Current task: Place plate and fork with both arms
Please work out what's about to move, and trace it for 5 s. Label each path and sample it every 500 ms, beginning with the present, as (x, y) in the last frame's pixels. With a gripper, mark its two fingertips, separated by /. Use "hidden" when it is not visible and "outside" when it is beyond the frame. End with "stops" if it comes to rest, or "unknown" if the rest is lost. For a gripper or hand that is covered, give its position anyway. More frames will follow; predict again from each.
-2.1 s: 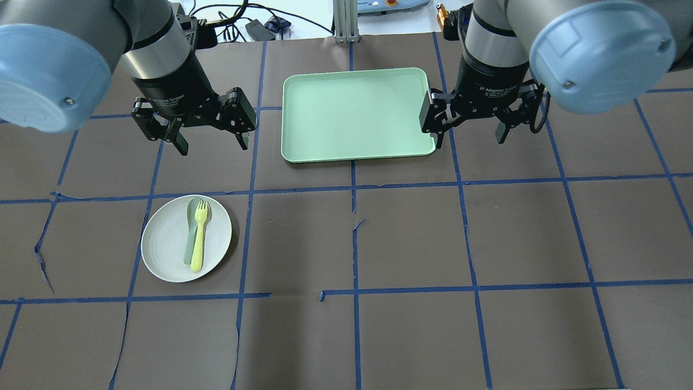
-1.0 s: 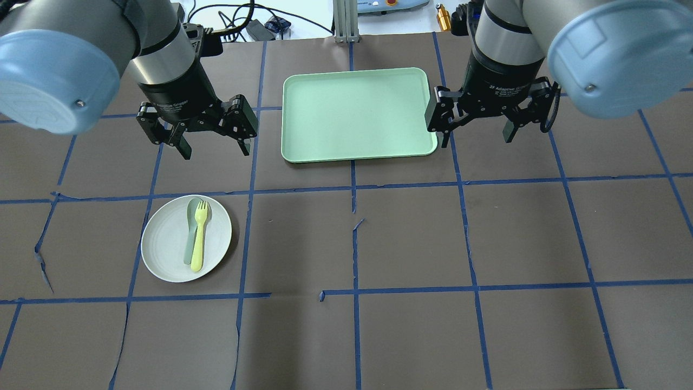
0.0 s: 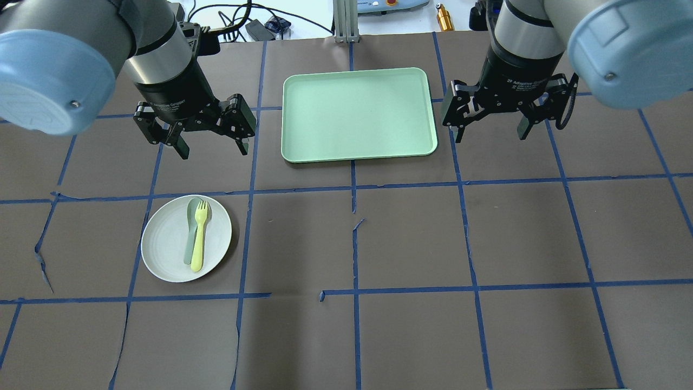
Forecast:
white round plate: (186, 238) (186, 238) (186, 238) (186, 238) (186, 238) (186, 238) (187, 236) (203, 182) (267, 129) (326, 106) (352, 107)
yellow plastic fork: (199, 236) (199, 236) (199, 236) (199, 236) (199, 236) (199, 236) (200, 234) (218, 182) (281, 128) (338, 105) (363, 107)
pale green spoon: (192, 229) (192, 229) (192, 229) (192, 229) (192, 229) (192, 228) (193, 227) (208, 175) (270, 122) (327, 100) (353, 102)
robot's left gripper: (191, 156)/(244, 151) (191, 156)/(243, 151) (134, 172)/(181, 163) (128, 216)/(165, 207) (137, 236)/(168, 227) (145, 240)/(166, 235) (149, 229)/(153, 228) (155, 191)/(156, 190) (228, 134)/(229, 133) (298, 111)/(300, 110) (317, 113)/(318, 113)
robot's right gripper: (459, 138)/(517, 135) (458, 137)/(517, 135) (456, 142)/(513, 139) (454, 144)/(510, 142) (453, 145)/(510, 143) (454, 146)/(510, 143) (456, 145)/(512, 142) (455, 145)/(512, 142) (455, 145)/(511, 142) (452, 146)/(508, 143) (450, 147)/(505, 144)

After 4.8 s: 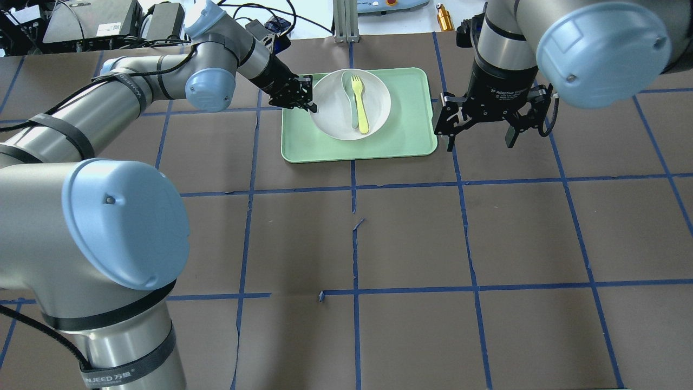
white round plate: (350, 104) (356, 111) (360, 116) stops
yellow plastic fork: (361, 104) (366, 112) (369, 117) stops
pale green spoon: (351, 99) (357, 106) (361, 110) stops
robot's left gripper: (314, 111)/(315, 110) (321, 118)/(322, 117) (319, 113)/(327, 111) (255, 103)/(288, 103) (232, 114)/(265, 115) (230, 116)/(263, 117) (228, 119)/(261, 121) stops
robot's right gripper: (451, 147)/(506, 144) (450, 147)/(505, 144) (445, 136)/(499, 133) (424, 100)/(466, 100) (384, 89)/(409, 92) (366, 98)/(389, 102) (362, 99)/(383, 103) (359, 104)/(379, 107) stops

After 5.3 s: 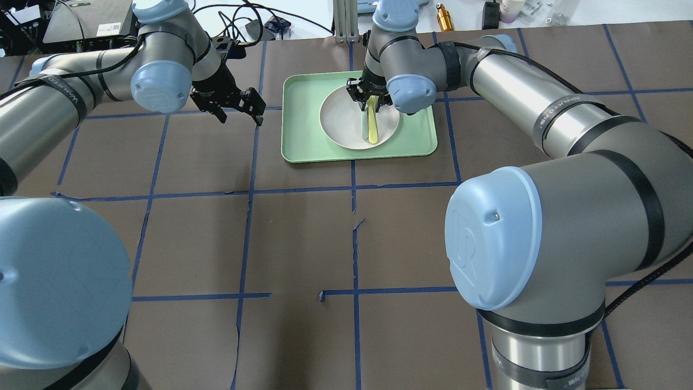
yellow plastic fork: (371, 117) (369, 114) (391, 107) (412, 107) (417, 118) stops
robot's left gripper: (226, 121)/(260, 123) (227, 122)/(260, 124) (227, 122)/(260, 124) (227, 120)/(260, 122) (225, 117)/(260, 119) (225, 117)/(259, 119) (216, 118)/(252, 121) (203, 129)/(245, 126) (198, 149)/(246, 142) (201, 145)/(251, 139) (193, 133)/(245, 126)
robot's right gripper: (364, 107)/(379, 109) (368, 106)/(373, 106) (377, 97)/(383, 98) (411, 100)/(416, 99) (414, 114)/(420, 113) (411, 108)/(416, 108) (406, 107)/(432, 103) (418, 114)/(459, 109) (436, 130)/(486, 124) (446, 138)/(502, 133) (445, 138)/(501, 132)

